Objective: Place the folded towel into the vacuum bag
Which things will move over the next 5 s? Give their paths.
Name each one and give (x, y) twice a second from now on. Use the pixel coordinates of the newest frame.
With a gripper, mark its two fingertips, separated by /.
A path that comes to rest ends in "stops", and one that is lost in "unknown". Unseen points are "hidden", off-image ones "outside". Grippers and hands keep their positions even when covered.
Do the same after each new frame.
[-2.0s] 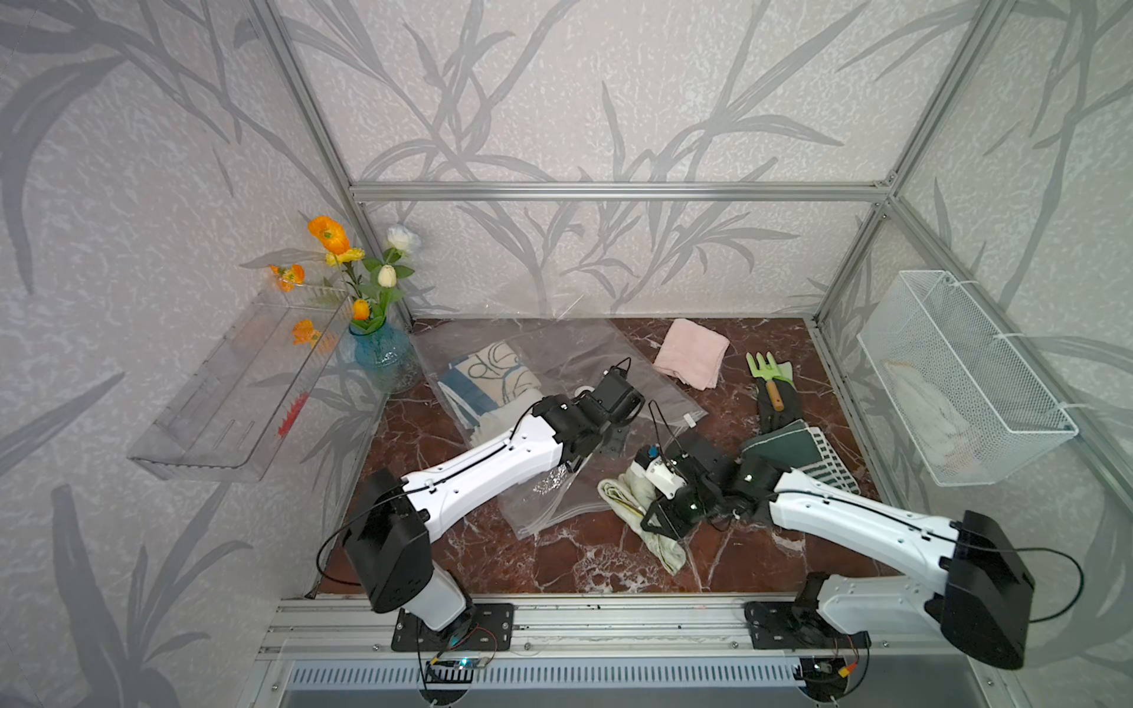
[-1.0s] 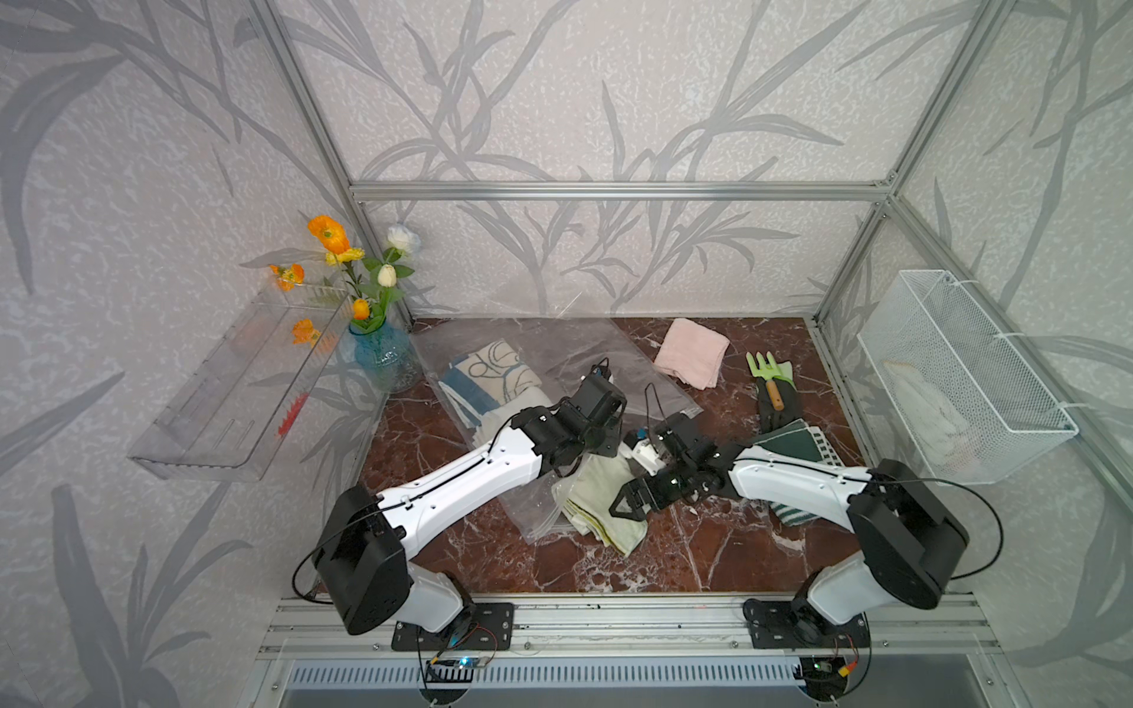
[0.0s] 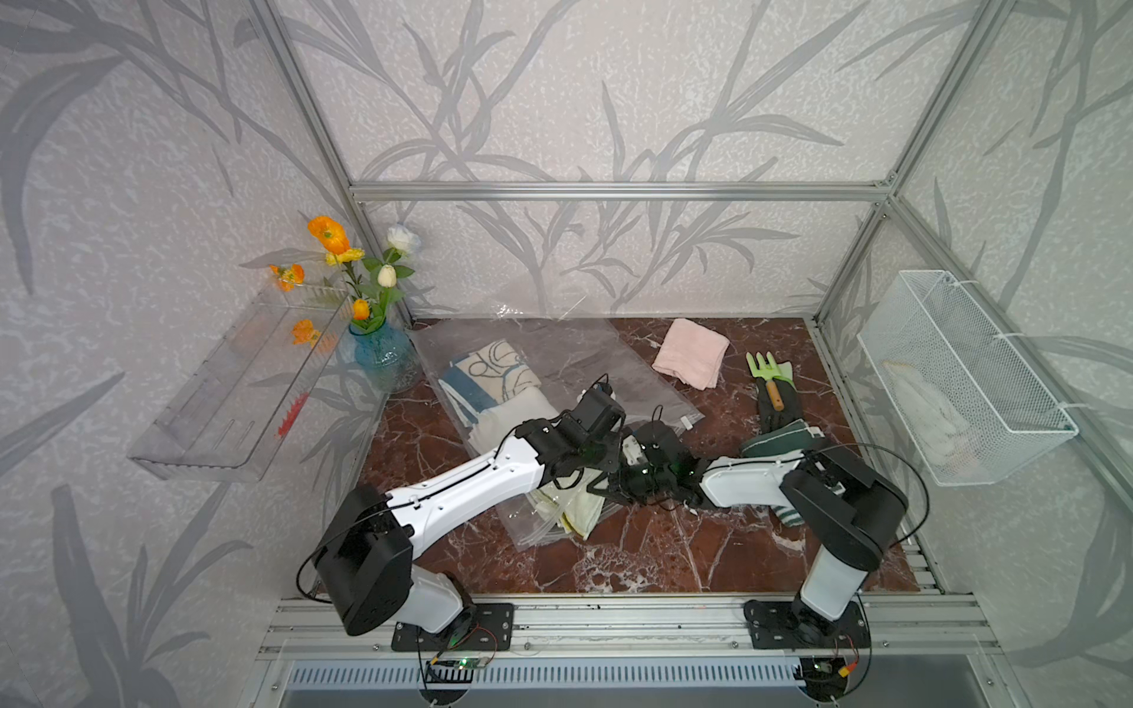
pale yellow towel: (568, 492) (551, 478) (549, 475) (547, 472) (545, 469) (542, 469) (539, 471) (531, 476) stops
white towel: (513, 427) (501, 414) (500, 412) stops
robot's left gripper: (610, 448)/(611, 449) (611, 448)/(612, 449) (611, 455)/(611, 455) (601, 460)/(611, 461) (593, 429)/(612, 429) (602, 426)/(614, 425) (594, 454)/(604, 453) (579, 463)/(590, 462) (582, 466)/(592, 465) (576, 449)/(589, 448) (593, 445)/(606, 445)
robot's right gripper: (588, 490)/(591, 493) (561, 480)/(565, 483) (552, 479)/(556, 482) (547, 472)/(557, 483) (608, 489)/(624, 499) (670, 433)/(683, 438) (638, 429)/(650, 432) (652, 449)/(664, 451) (647, 451)/(658, 453) (687, 433)/(717, 436) (742, 474)/(781, 468)

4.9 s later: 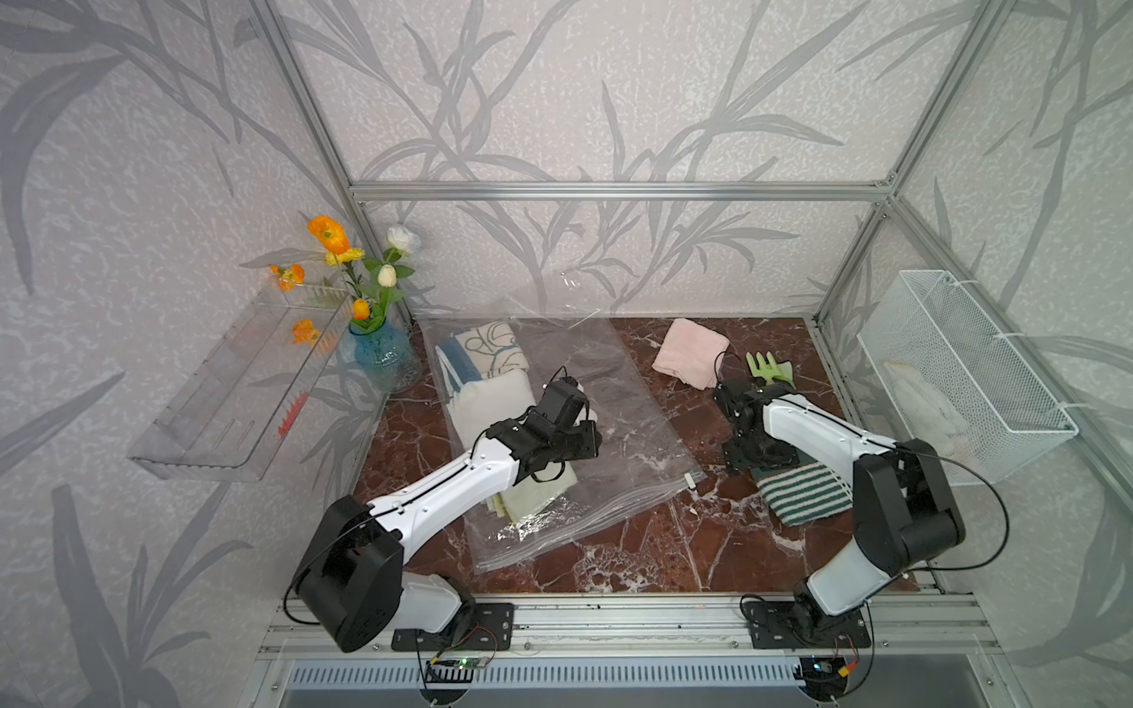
green striped towel: (798, 473) (781, 470) (705, 456) (659, 445) (653, 445) (643, 448) (613, 430) (637, 469) (628, 469) stops
black gardening glove: (777, 402) (775, 399) (755, 395) (742, 393) stops
robot's left gripper: (588, 441)/(601, 440) (596, 450)/(610, 449) (596, 450)/(610, 449) (591, 452)/(611, 449) (620, 448)/(639, 446) (616, 452)/(634, 450) (574, 434)/(591, 430) (607, 459)/(619, 457) (603, 463)/(612, 460) (602, 472)/(609, 469) (594, 471)/(601, 468)
robot's right gripper: (741, 472)/(783, 466) (757, 465)/(758, 465) (660, 441)/(661, 441) (616, 438)/(638, 441) (675, 421)/(710, 433) (669, 442)/(675, 443) (624, 417)/(627, 418) (660, 473)/(666, 473) (649, 461)/(653, 459) (630, 455)/(634, 453) (631, 461)/(634, 459)

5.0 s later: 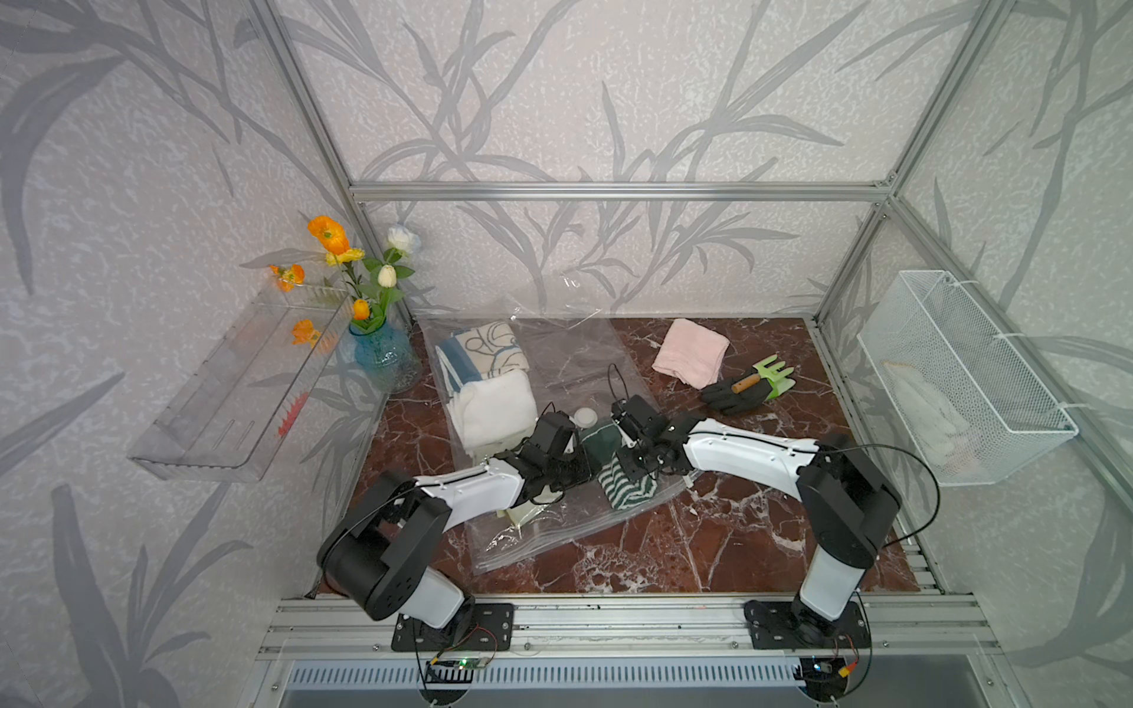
green striped towel: (625, 462) (637, 457) (630, 459) (614, 458) (612, 458) (612, 455) (649, 446) (679, 440) (681, 487) (646, 503) (638, 494)
robot's left gripper: (594, 471)/(601, 468) (627, 461)/(632, 459) (625, 461)/(629, 459) (584, 464)/(589, 462) (560, 470)/(566, 467) (552, 472)/(564, 468) (595, 492)/(624, 508) (590, 498)/(606, 520) (599, 477)/(599, 478) (612, 444)/(613, 445) (613, 442)/(613, 442)
robot's right gripper: (631, 461)/(634, 459) (650, 457)/(659, 457) (631, 463)/(635, 462) (615, 470)/(633, 462) (590, 488)/(627, 467) (615, 474)/(619, 471) (659, 453)/(666, 452) (675, 450)/(682, 450) (690, 503)/(696, 500) (654, 535)/(659, 529) (640, 499)/(646, 493)

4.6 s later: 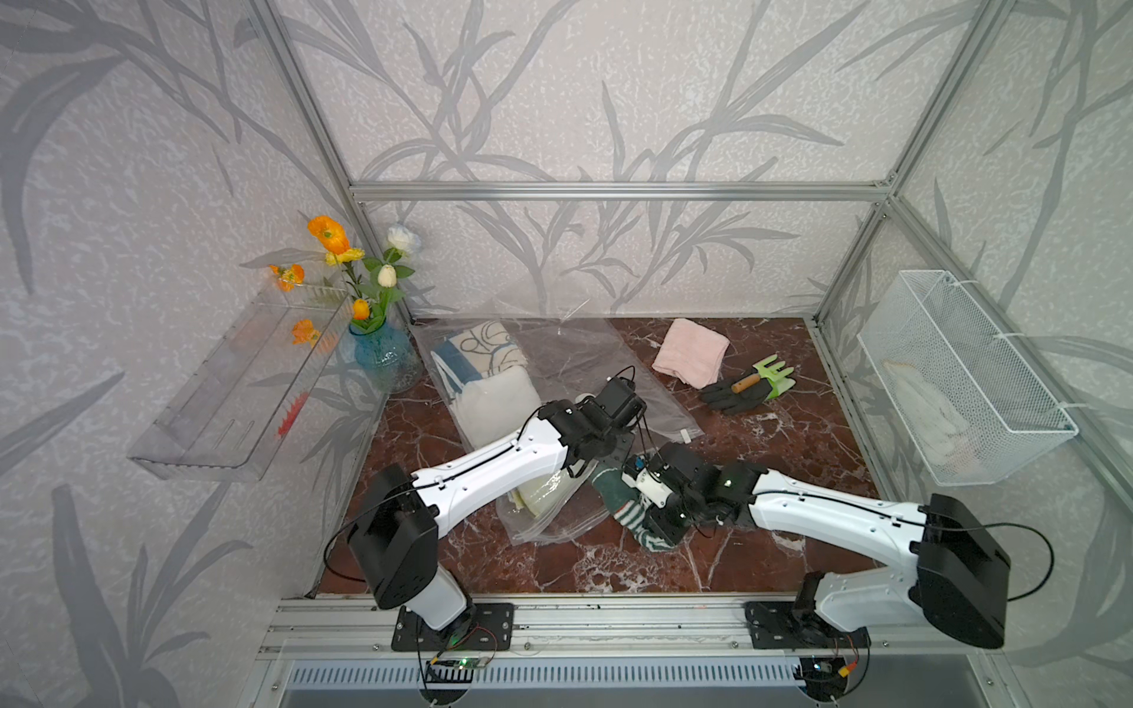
pale yellow towel: (536, 469) (542, 467) (548, 464) (549, 464) (554, 460) (554, 460) (556, 460) (565, 460) stops
green striped towel: (637, 504) (638, 492) (639, 479) (635, 467) (641, 458) (644, 467) (646, 458) (648, 455) (648, 448) stops
robot's left gripper: (612, 443)/(613, 443) (614, 444)/(615, 445) (616, 439)/(617, 439) (617, 439)/(619, 440) (622, 443)/(626, 444) (596, 461)/(619, 468) (597, 474)/(597, 474) (603, 469)/(604, 469) (608, 467)/(608, 467) (610, 473)/(613, 474) (625, 437)/(641, 445)
robot's right gripper: (645, 528)/(651, 521) (642, 493)/(648, 487) (643, 490)/(650, 486) (627, 482)/(633, 479) (636, 472)/(642, 469) (638, 485)/(644, 482) (649, 474)/(656, 471) (650, 473)/(656, 470) (632, 472)/(666, 460) (670, 489)/(702, 498) (661, 470)/(674, 481)

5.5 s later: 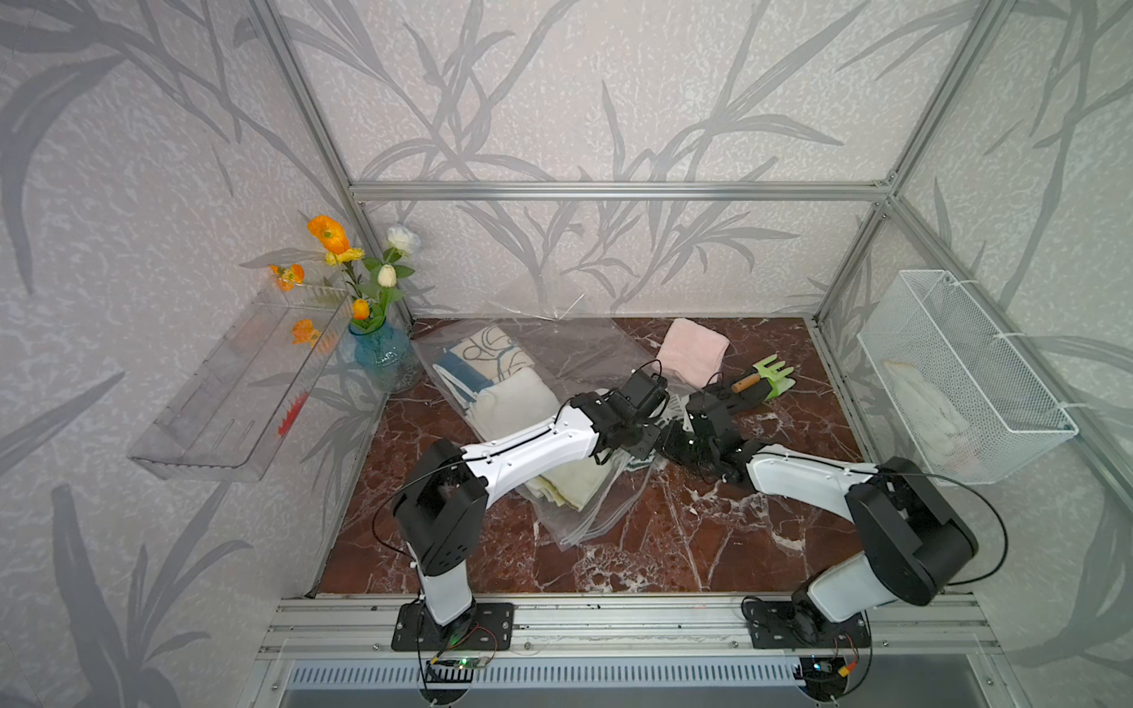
pale yellow towel: (568, 460) (568, 460) (568, 460) (568, 460) (566, 460) (565, 462) (563, 462) (565, 462) (539, 476) (529, 485) (528, 483)
green striped towel: (644, 432) (637, 429) (635, 424) (630, 415) (621, 406) (621, 404) (618, 404) (614, 404) (605, 421) (609, 435) (611, 435)
clear vacuum bag: (561, 414) (559, 412) (559, 412) (558, 412) (558, 412) (561, 415) (562, 419) (565, 421) (558, 433) (566, 442) (566, 442)
robot's left gripper: (640, 433)/(640, 434) (644, 429)/(645, 429) (646, 427)/(646, 427) (651, 432)/(652, 432) (642, 427)/(643, 428) (644, 428)/(655, 432) (617, 402)/(630, 404) (612, 437)/(623, 438) (572, 468)/(583, 468) (577, 441)/(589, 441) (587, 429)/(600, 429)
robot's right gripper: (650, 440)/(653, 442) (649, 429)/(652, 431) (637, 418)/(652, 423) (633, 421)/(640, 426) (612, 395)/(621, 401) (638, 426)/(657, 439) (703, 405)/(729, 415) (622, 393)/(642, 394) (615, 427)/(634, 426) (627, 436)/(645, 436) (643, 414)/(663, 415)

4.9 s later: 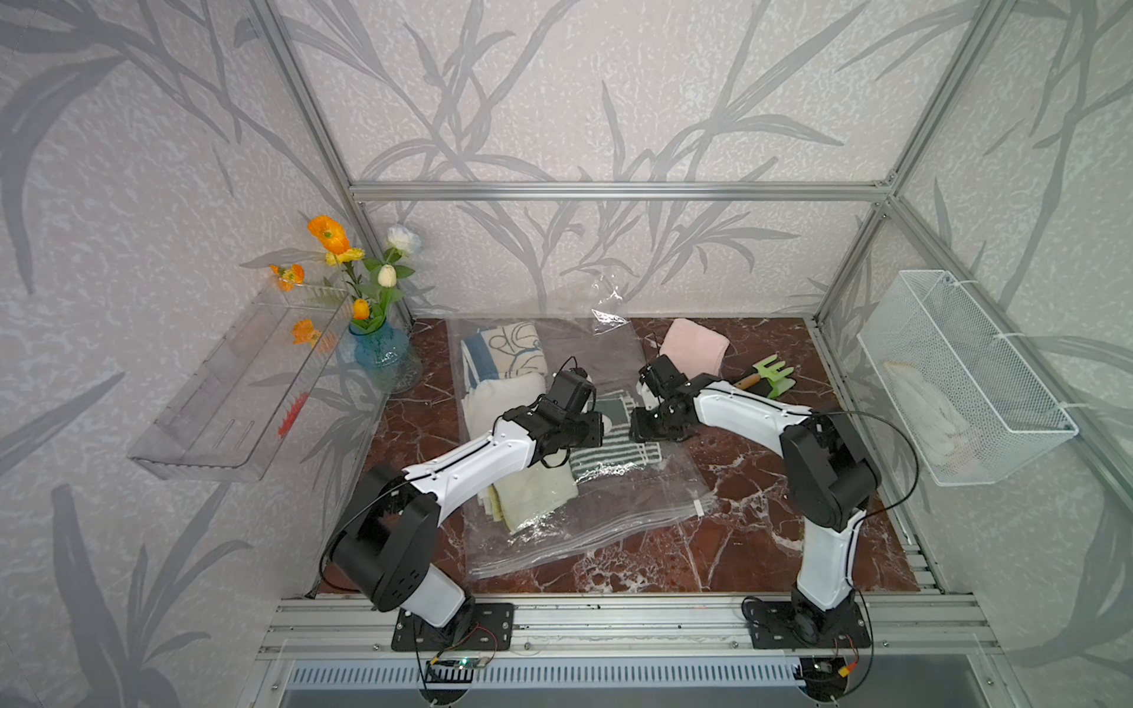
pink towel: (690, 352) (690, 353) (693, 356) (698, 360) (672, 401) (637, 450) (634, 458) (636, 456) (631, 458) (624, 459) (615, 463)
robot's left gripper: (590, 429)/(602, 429) (581, 433)/(594, 433) (577, 440)/(590, 440) (574, 441)/(587, 441) (569, 439)/(583, 439) (530, 447)/(554, 442) (605, 435)/(624, 436) (615, 453)/(624, 454) (605, 456)/(614, 456) (610, 452)/(618, 451) (583, 458)/(592, 456)
robot's right gripper: (631, 436)/(648, 436) (660, 345)/(688, 344) (654, 362)/(679, 358) (673, 360)/(676, 360) (661, 378)/(664, 378) (592, 499)/(607, 479) (662, 460)/(682, 465) (649, 451)/(665, 459) (649, 455)/(653, 457) (645, 444)/(647, 444) (635, 447)/(637, 446)

